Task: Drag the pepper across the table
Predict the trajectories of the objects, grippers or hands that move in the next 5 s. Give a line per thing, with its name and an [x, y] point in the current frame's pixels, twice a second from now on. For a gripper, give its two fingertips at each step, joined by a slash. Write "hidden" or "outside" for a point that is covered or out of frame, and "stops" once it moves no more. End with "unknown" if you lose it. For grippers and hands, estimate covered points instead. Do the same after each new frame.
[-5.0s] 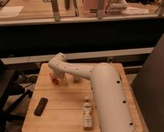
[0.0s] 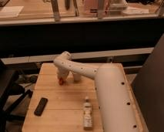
robot's right gripper: [65, 80]/[63, 79] [65, 80]/[63, 79] [65, 80]/[63, 79] [65, 80]/[63, 79] [65, 80]/[64, 80] [65, 80]/[64, 80] [65, 80]/[64, 80] [65, 80]/[63, 80] [67, 81]/[61, 79] [70, 81]/[58, 78] [72, 81]/[58, 78]

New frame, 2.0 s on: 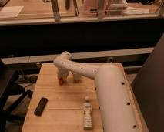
red pepper: [61, 80] [61, 80] [61, 80] [61, 80] [61, 80] [62, 80] [62, 80] [64, 80] [66, 81] [67, 82] [69, 83]
robot's right gripper: [65, 80]/[64, 80] [65, 80]/[64, 80] [65, 80]/[64, 80] [65, 80]/[63, 80] [67, 81]/[61, 79] [70, 81]/[58, 78] [72, 81]/[58, 78] [71, 81]/[63, 79] [67, 80]/[66, 80] [68, 80]/[67, 80] [70, 81]/[69, 81]

